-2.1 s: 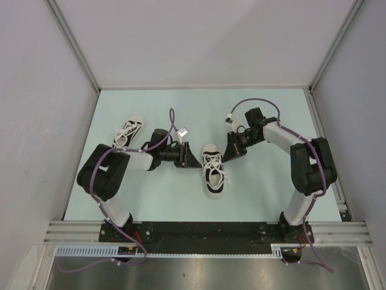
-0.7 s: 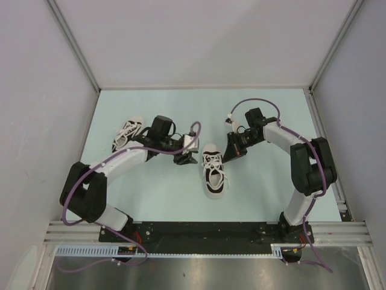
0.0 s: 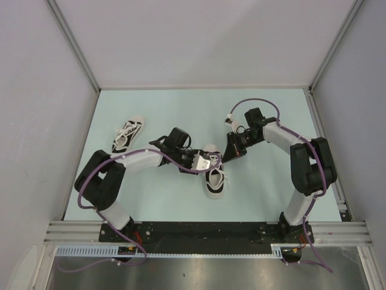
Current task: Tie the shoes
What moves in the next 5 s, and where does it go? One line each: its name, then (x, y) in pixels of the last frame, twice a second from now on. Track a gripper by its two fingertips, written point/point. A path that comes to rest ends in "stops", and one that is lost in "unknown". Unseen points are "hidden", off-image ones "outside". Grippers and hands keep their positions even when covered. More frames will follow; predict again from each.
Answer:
robot's left gripper: (201, 162)/(198, 172) (206, 163)/(205, 167) (200, 168)/(200, 168) (197, 167)/(197, 167) (194, 166)/(194, 166) (193, 166)/(193, 166) (195, 164)/(195, 164) (196, 162)/(196, 162) (192, 164)/(192, 164) (189, 168)/(189, 168) (188, 167)/(188, 167)
robot's right gripper: (222, 162)/(222, 162) (222, 162)/(222, 162) (224, 163)/(224, 163) (230, 163)/(230, 163) (232, 165)/(232, 165) (234, 164)/(234, 164) (231, 163)/(231, 163) (229, 159)/(229, 159) (232, 157)/(232, 157) (234, 163)/(234, 163) (238, 163)/(238, 163)

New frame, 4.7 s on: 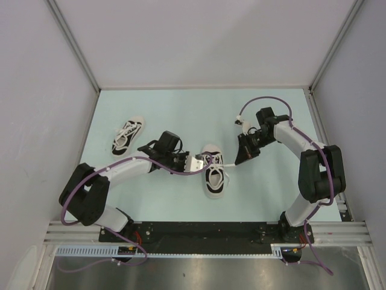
robot's left gripper: (189, 168)/(189, 168) (188, 167)/(188, 167) (189, 164)/(189, 164) (190, 156)/(190, 163) (204, 170)/(204, 174) (209, 167)/(209, 172) (207, 170)/(207, 170) (203, 174)/(203, 174) stops
robot's right gripper: (236, 163)/(236, 163) (238, 163)/(238, 163) (238, 162)/(238, 162) (231, 160)/(231, 160) (231, 158)/(231, 158) (231, 157)/(231, 157) (231, 157)/(231, 157) (229, 156)/(231, 156) (225, 156)/(229, 157) (223, 159)/(227, 160) (222, 160)/(225, 162)

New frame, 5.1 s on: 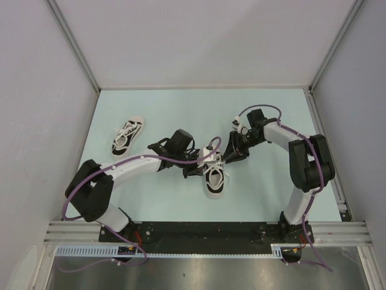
robot's left gripper: (203, 175)/(203, 175) (203, 175)/(203, 175) (201, 177)/(201, 177) (201, 177)/(201, 177) (200, 177)/(200, 177) (189, 186)/(189, 186) (186, 168)/(187, 175) (203, 156)/(204, 165) (208, 165)/(208, 166) (205, 168)/(205, 168) (199, 170)/(199, 170)
robot's right gripper: (222, 160)/(225, 162) (219, 161)/(222, 163) (222, 160)/(223, 161) (220, 160)/(222, 162) (223, 161)/(223, 161) (224, 160)/(224, 160) (222, 161)/(222, 161) (223, 161)/(223, 161) (224, 160)/(224, 160) (230, 159)/(230, 159) (239, 160)/(239, 160)

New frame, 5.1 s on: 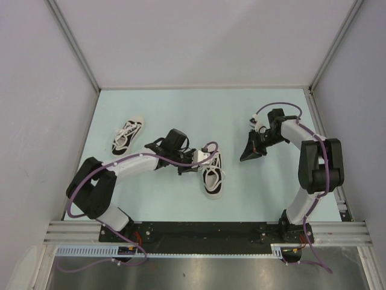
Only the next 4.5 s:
robot's left gripper: (197, 170)/(197, 170) (198, 169)/(198, 169) (204, 170)/(204, 170) (204, 170)/(204, 170) (202, 171)/(202, 171) (200, 172)/(200, 172) (196, 174)/(196, 174) (203, 147)/(204, 165) (160, 112)/(174, 128) (139, 147)/(156, 152)
robot's right gripper: (240, 160)/(240, 160) (230, 156)/(236, 160) (214, 153)/(221, 157) (212, 158)/(216, 160) (219, 160)/(219, 160) (226, 163)/(226, 163) (230, 160)/(230, 160) (228, 144)/(238, 145) (252, 125)/(267, 120) (264, 151)/(281, 151)

